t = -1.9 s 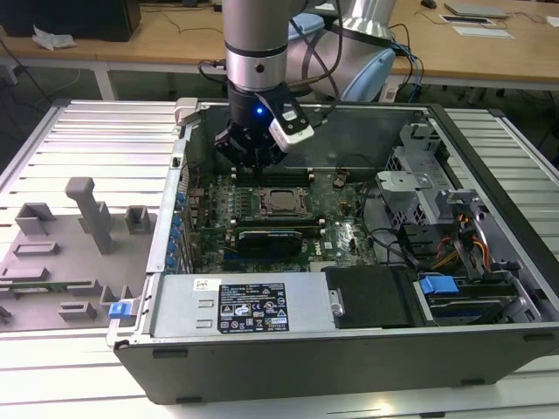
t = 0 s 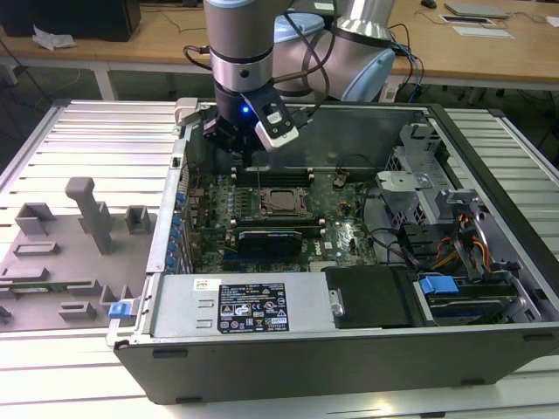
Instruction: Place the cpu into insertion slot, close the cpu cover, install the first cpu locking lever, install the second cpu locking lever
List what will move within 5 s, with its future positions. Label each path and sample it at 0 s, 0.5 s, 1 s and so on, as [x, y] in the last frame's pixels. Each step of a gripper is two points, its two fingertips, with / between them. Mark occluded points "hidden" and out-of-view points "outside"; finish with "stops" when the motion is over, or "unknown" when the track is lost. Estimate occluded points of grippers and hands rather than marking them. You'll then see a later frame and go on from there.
metal CPU locking lever: [259, 179] [259, 179] [266, 180] [278, 181] stops
gripper: [247, 164]/[247, 164] [249, 164]/[249, 164] [255, 164]/[254, 164] [273, 165]/[273, 165] [276, 166]/[276, 166] [280, 167]/[279, 167] [283, 167]/[283, 167] [284, 168]/[283, 168] [284, 172]/[284, 172] stops

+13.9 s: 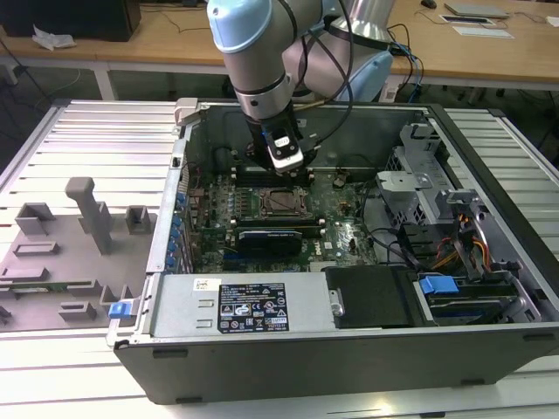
gripper: [291, 184]/[290, 184] [291, 185]/[290, 185] [291, 186]/[291, 186] [291, 187]/[291, 187] [291, 186]/[291, 186] [292, 180]/[292, 180] [290, 180]/[290, 180] [282, 182]/[282, 182] [282, 184]/[282, 184] [283, 191]/[283, 191] [284, 197]/[283, 197]

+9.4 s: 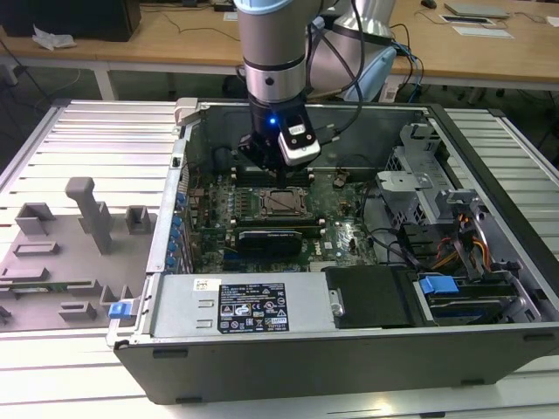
gripper: [283, 187]/[282, 187] [283, 185]/[283, 185] [283, 187]/[283, 187] [284, 190]/[283, 190] [284, 195]/[284, 195] [285, 200]/[284, 200] [285, 203]/[285, 203] [281, 205]/[280, 205] [278, 205]/[278, 205] [277, 205]/[277, 205] [273, 207]/[273, 207]

